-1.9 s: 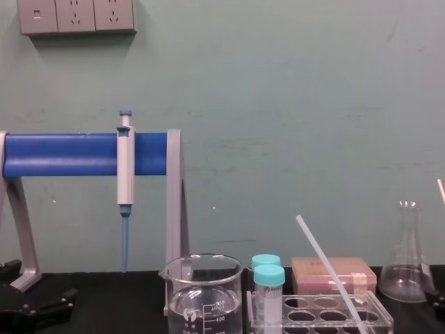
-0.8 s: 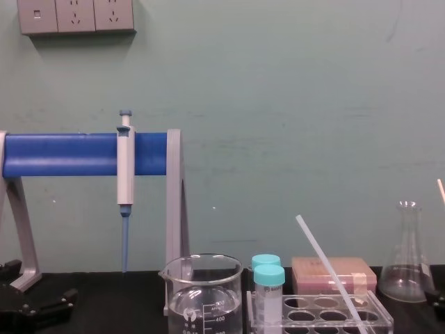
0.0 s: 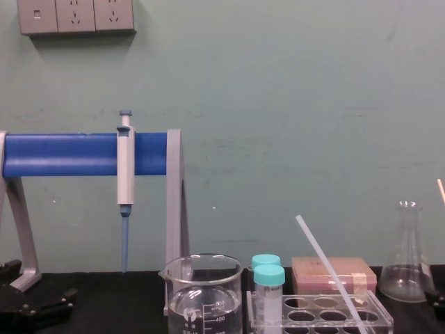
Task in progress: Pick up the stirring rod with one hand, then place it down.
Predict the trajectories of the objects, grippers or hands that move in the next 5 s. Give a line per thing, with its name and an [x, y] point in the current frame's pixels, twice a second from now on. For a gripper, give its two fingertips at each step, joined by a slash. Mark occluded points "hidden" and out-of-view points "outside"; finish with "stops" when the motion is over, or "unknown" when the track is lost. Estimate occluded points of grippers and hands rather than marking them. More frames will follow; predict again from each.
right gripper: [428, 296]/[444, 282] [428, 296]/[444, 282] [420, 275]/[444, 257] [386, 266]/[413, 244] [352, 257]/[381, 230] [318, 248]/[350, 216] [307, 252]/[336, 223] [299, 254]/[328, 227] [300, 253]/[326, 229] [305, 249]/[323, 232] [311, 246]/[321, 236]

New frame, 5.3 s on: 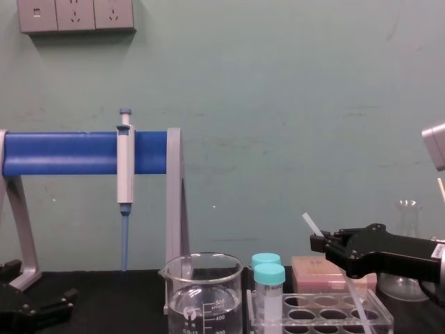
translucent white stirring rod: [347, 282] [350, 265] [355, 235] [372, 188] [394, 178] [407, 183] [413, 190] [417, 195] stops
right gripper: [314, 244]/[319, 238] [317, 220]/[323, 215] [325, 187]/[330, 182] [346, 141]/[353, 135] [373, 129]/[381, 123] [389, 132]/[398, 127] [395, 138]/[404, 134] [400, 143]/[409, 139] stops

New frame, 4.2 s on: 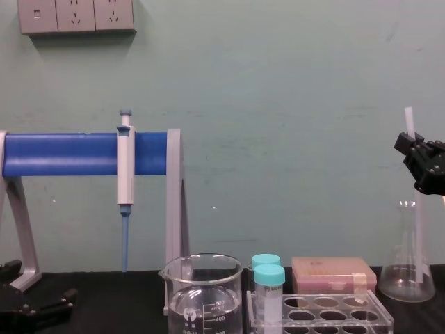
translucent white stirring rod: [417, 195] [417, 195] [417, 195] [417, 195] [417, 195] [409, 195] [392, 203] [374, 218] [360, 233] [355, 248] [348, 260]
right gripper: [399, 143]/[409, 138] [399, 143]/[409, 138] [399, 143]/[409, 138] [399, 143]/[409, 138] [399, 143]/[409, 138] [390, 143]/[399, 138] [372, 151]/[381, 146] [353, 164]/[363, 160] [338, 178]/[348, 174] [332, 195]/[341, 191] [323, 207]/[332, 203]

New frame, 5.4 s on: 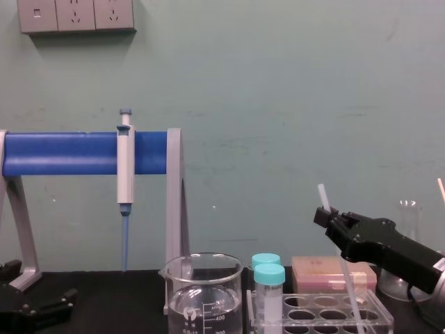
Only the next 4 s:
translucent white stirring rod: [344, 268] [343, 275] [343, 282] stops
right gripper: [318, 216]/[327, 212] [315, 224]/[323, 221] [312, 224]/[323, 219] [305, 226]/[326, 217] [299, 228]/[332, 215] [311, 199]/[352, 184] [343, 228]/[389, 216] [373, 264]/[422, 255] [372, 262]/[421, 254]

